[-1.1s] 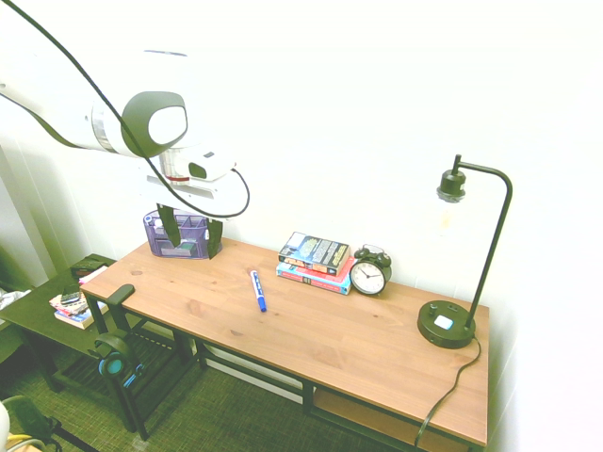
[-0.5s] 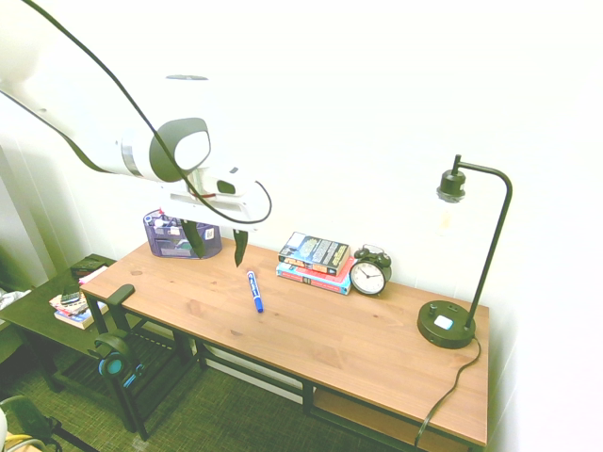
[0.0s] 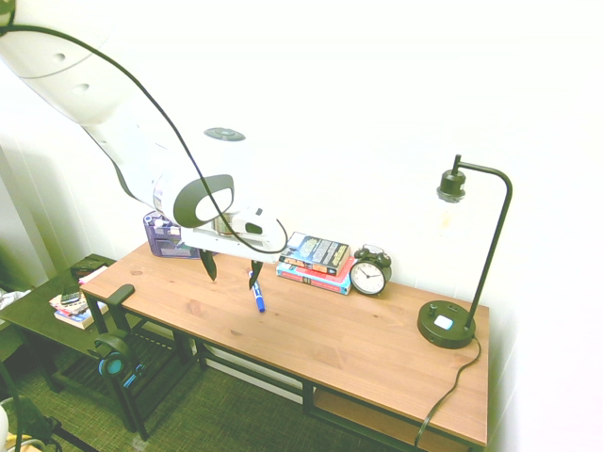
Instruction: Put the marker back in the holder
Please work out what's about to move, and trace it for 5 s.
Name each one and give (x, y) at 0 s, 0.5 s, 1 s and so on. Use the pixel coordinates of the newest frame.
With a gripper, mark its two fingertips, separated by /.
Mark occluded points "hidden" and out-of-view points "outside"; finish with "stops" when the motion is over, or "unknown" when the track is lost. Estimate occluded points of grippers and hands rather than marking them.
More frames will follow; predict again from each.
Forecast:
blue and white marker: (257, 292) (257, 292) (257, 292) (257, 292) (259, 293) (249, 269) (210, 206) (182, 200) (157, 191) (167, 207) (171, 217)
gripper: (252, 286)/(218, 278) (263, 297)/(230, 294) (270, 305)/(238, 303) (272, 308)/(245, 306) (264, 306)/(252, 305) (247, 282)/(244, 282) (198, 210)/(196, 209) (171, 200)/(170, 199) (145, 186)/(143, 185) (152, 206)/(150, 205) (158, 216)/(157, 215)

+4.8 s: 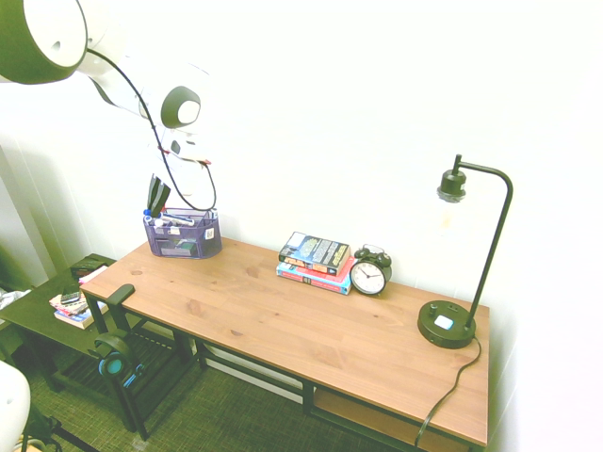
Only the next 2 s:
blue and white marker: (169, 218) (175, 216) (183, 216) (191, 217) (197, 218)
gripper: (156, 214)/(155, 213) (162, 213)/(161, 212) (174, 213)/(173, 211) (177, 216)/(176, 215) (191, 210)/(190, 209)

